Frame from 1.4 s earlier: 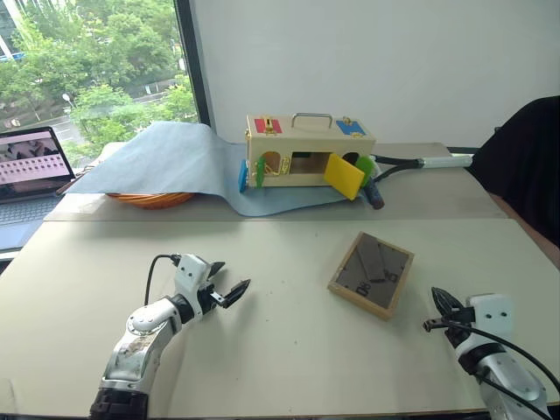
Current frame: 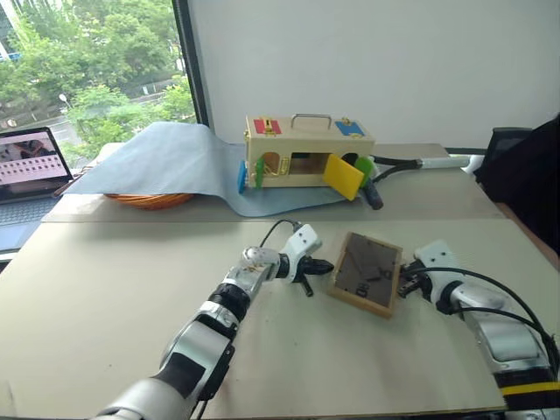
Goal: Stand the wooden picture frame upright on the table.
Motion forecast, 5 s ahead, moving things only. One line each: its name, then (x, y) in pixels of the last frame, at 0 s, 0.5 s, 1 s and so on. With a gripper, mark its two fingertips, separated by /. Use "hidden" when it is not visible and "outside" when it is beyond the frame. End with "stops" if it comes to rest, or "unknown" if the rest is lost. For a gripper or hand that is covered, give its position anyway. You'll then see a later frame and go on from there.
wooden picture frame: (365, 274) (321, 294) (302, 304) (299, 304) (291, 306) (284, 309) (279, 295) (273, 281) (264, 273) (258, 264) (261, 265)
left gripper: (334, 268)/(333, 266) (281, 292)/(280, 291) (240, 289)/(237, 289) (227, 285)/(224, 285) (261, 303)/(255, 306) (284, 325)/(279, 327) (278, 311)/(273, 313) (272, 296)/(267, 299) (261, 285)/(257, 288) (253, 274)/(250, 278) (256, 276)/(253, 278)
right gripper: (395, 273)/(396, 270) (346, 285)/(348, 282) (333, 294)/(334, 291) (347, 291)/(348, 289) (331, 309)/(331, 306) (317, 322)/(317, 318) (299, 301)/(302, 290) (281, 280)/(288, 261) (276, 279)/(281, 245) (306, 260)/(310, 221) (295, 249)/(295, 224)

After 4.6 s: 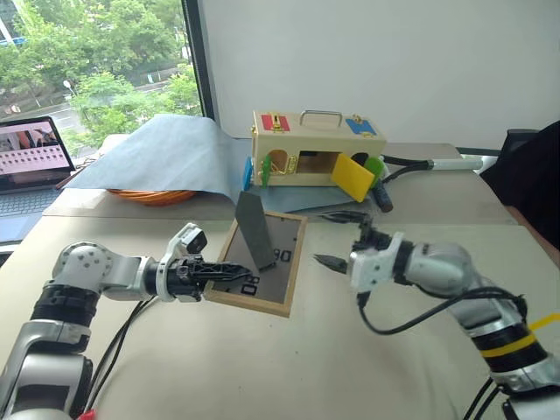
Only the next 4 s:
wooden picture frame: (256, 262) (262, 266) (272, 256) (295, 210) (317, 205) (309, 220) (303, 232) (312, 232) (312, 232)
left gripper: (252, 272)/(248, 276) (257, 276)/(254, 279) (227, 255)/(221, 257) (199, 276)/(193, 250) (213, 279)/(200, 245) (217, 277)/(205, 243) (220, 271)/(209, 240) (217, 249)/(203, 225) (225, 284)/(204, 264)
right gripper: (313, 255)/(318, 215) (291, 248)/(289, 227) (297, 240)/(297, 226) (313, 219)/(308, 234) (312, 233)/(316, 228) (299, 247)/(304, 242) (292, 268)/(297, 263) (315, 285)/(332, 274) (358, 288)/(384, 270)

